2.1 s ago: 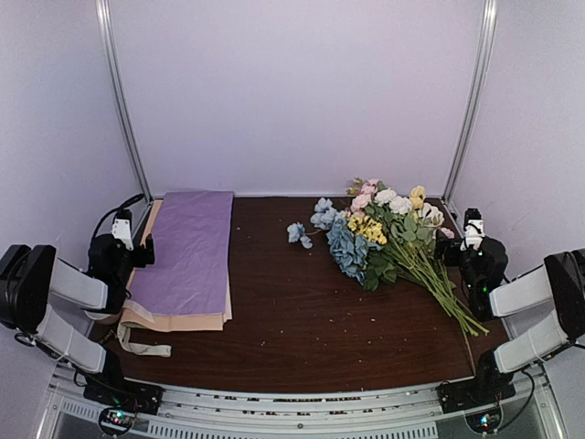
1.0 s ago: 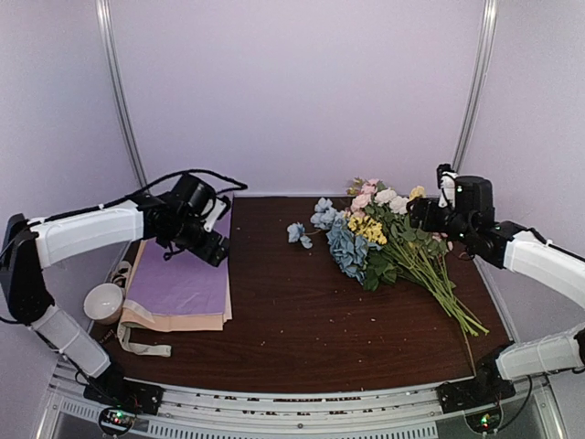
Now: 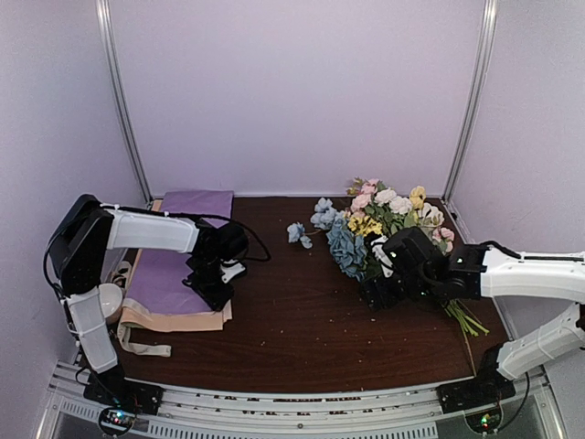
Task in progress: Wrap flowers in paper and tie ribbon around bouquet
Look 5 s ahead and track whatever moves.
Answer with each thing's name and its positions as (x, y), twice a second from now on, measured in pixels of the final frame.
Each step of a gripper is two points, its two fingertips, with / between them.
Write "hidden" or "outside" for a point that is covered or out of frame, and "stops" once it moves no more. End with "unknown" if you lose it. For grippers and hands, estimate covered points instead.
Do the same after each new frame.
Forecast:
pink and purple wrapping paper: (186, 253) (193, 255) (227, 269) (244, 272) (241, 275) (232, 278) (234, 269) (246, 250) (260, 247) (275, 269) (279, 274)
robot's left gripper: (209, 299)/(220, 310) (210, 281)/(210, 281) (212, 231)/(212, 231) (176, 250)/(176, 250) (175, 269)/(175, 269) (173, 280)/(173, 280) (173, 281)/(173, 281) (145, 274)/(145, 274) (140, 255)/(140, 255) (162, 257)/(162, 257) (165, 254)/(165, 254)
robot's right gripper: (359, 292)/(389, 275) (355, 283)/(385, 265) (334, 276)/(363, 258) (294, 293)/(323, 283) (293, 292)/(324, 281) (268, 293)/(295, 292) (251, 287)/(269, 292) (274, 257)/(275, 257) (342, 255)/(342, 255) (314, 345)/(327, 331) (358, 257)/(386, 253)

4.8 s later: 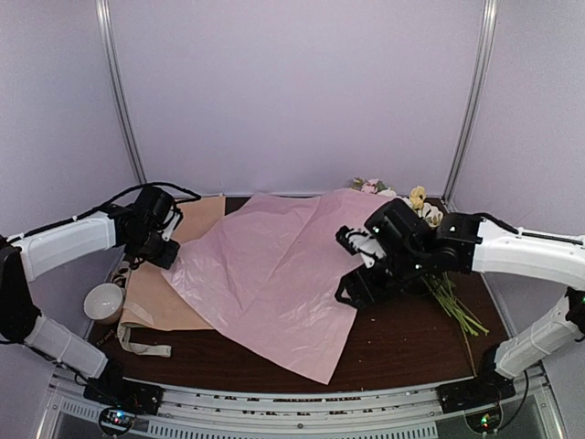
pink and purple wrapping paper: (279, 274) (279, 274) (267, 281) (273, 290) stops
white flower stem: (410, 233) (410, 233) (410, 233) (410, 233) (410, 233) (410, 233) (426, 199) (449, 150) (371, 143) (271, 231) (280, 262)
robot's left gripper: (166, 257)/(166, 257) (165, 255)/(165, 255) (151, 259)/(151, 259) (151, 262)/(152, 263) (133, 243)/(160, 257) (142, 219)/(169, 233) (168, 211)/(192, 224) (173, 212)/(199, 226) (166, 210)/(193, 224) (165, 216)/(192, 230) (167, 219)/(194, 233)
robot's right gripper: (337, 297)/(362, 281) (357, 228)/(375, 231) (356, 245)/(357, 245) (397, 245)/(412, 247) (420, 242)/(436, 242) (417, 251)/(428, 249) (429, 244)/(430, 244) (476, 182)/(478, 181) (340, 154)/(341, 154) (263, 241)/(269, 242) (353, 193)/(367, 194)

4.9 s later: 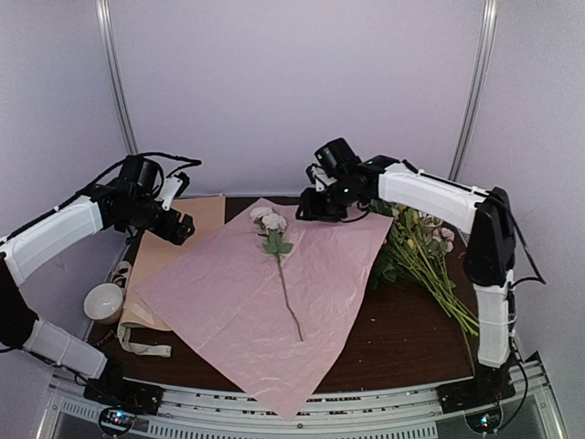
peach flower stem: (441, 256) (441, 256) (441, 256) (441, 256) (442, 251) (446, 202) (429, 121) (306, 130) (264, 151) (256, 207) (256, 249)
robot's left gripper: (167, 218)/(194, 232) (167, 221)/(194, 235) (169, 226)/(196, 240) (170, 226)/(197, 240) (170, 228)/(197, 242) (173, 227)/(200, 241) (185, 220)/(208, 235) (246, 198)/(252, 220) (273, 234)/(273, 234) (269, 260)/(269, 260) (257, 273)/(274, 269)
robot's right gripper: (300, 215)/(316, 216) (418, 251)/(429, 251) (426, 257)/(432, 256) (428, 238)/(435, 236) (423, 256)/(428, 255) (444, 222)/(446, 221) (431, 157)/(433, 157) (290, 166)/(291, 166) (254, 193)/(255, 193) (326, 194)/(344, 195) (424, 238)/(434, 239)

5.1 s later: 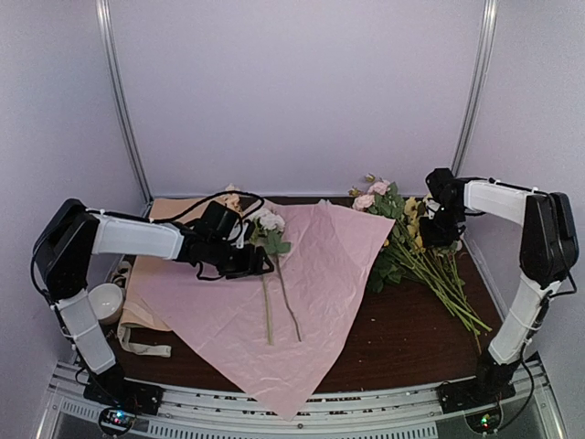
pink flower stem: (401, 229) (408, 230) (409, 230) (416, 225) (442, 91) (318, 203) (258, 268) (238, 276) stops
white flower stem with bud: (407, 245) (407, 245) (407, 245) (407, 245) (407, 245) (407, 245) (407, 245) (407, 245) (407, 245) (444, 195) (484, 142)
robot's left gripper: (253, 273)/(273, 269) (237, 265)/(262, 265) (231, 264)/(256, 266) (229, 264)/(255, 267) (225, 261)/(251, 265) (207, 260)/(235, 264) (202, 262)/(231, 267) stops
robot's right gripper: (425, 244)/(434, 244) (429, 255)/(434, 254) (427, 257)/(434, 256) (437, 254)/(438, 254) (433, 154)/(434, 155) (263, 283)/(264, 283) (288, 253)/(300, 252) (418, 233)/(429, 234) (421, 258)/(430, 258) (431, 251)/(433, 251) (479, 174)/(482, 175)

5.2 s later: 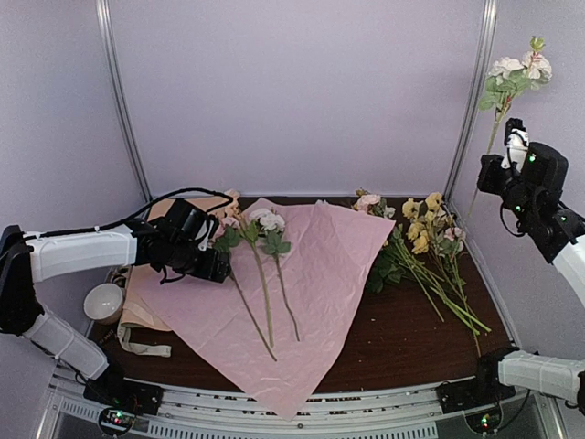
white flower stem with bud: (498, 123) (342, 173) (266, 266) (262, 276) stops
blush rose stem: (394, 243) (394, 243) (394, 243) (394, 243) (394, 242) (395, 196) (395, 150) (345, 167) (254, 252) (264, 254) (264, 254)
robot's left gripper: (201, 265)/(229, 271) (199, 265)/(228, 271) (196, 267)/(225, 274) (195, 268)/(224, 274) (195, 269)/(224, 275) (195, 269)/(224, 276) (195, 269)/(224, 276) (196, 269)/(224, 276) (191, 272)/(220, 279) stops
robot's right gripper: (479, 158)/(482, 159) (275, 212)/(277, 212) (262, 260)/(271, 260) (353, 192)/(368, 192) (413, 269)/(423, 268) (417, 278)/(417, 278) (433, 228)/(434, 228) (288, 212)/(288, 212) (258, 282)/(264, 282) (308, 229)/(320, 229) (433, 225)/(444, 228)

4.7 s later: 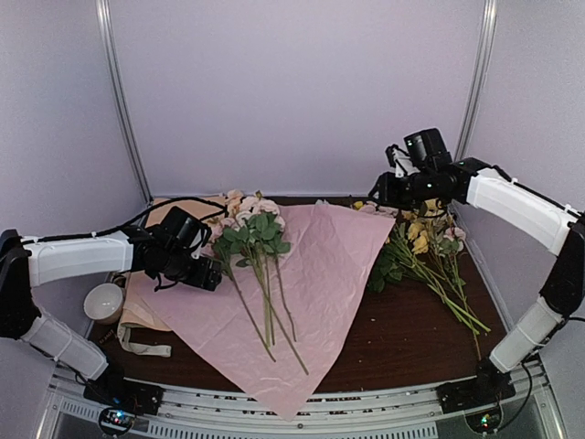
yellow flower stem: (432, 241) (432, 241) (432, 241) (434, 241) (452, 189) (344, 152) (316, 200) (292, 252) stops
robot's left gripper: (191, 272)/(220, 280) (191, 272)/(220, 280) (191, 273)/(220, 280) (191, 274)/(220, 282) (191, 274)/(220, 282) (191, 273)/(220, 280) (187, 272)/(216, 279) (167, 266)/(199, 271) (188, 278)/(207, 299) (225, 330)/(227, 367) (237, 358)/(226, 392)
robot's right gripper: (369, 197)/(381, 200) (441, 245)/(453, 247) (440, 261)/(449, 262) (442, 262)/(442, 262) (453, 205)/(453, 205) (336, 174)/(336, 174) (276, 244)/(280, 245) (323, 196)/(345, 195) (335, 303)/(345, 279) (344, 366)/(330, 346) (323, 347)/(323, 346)

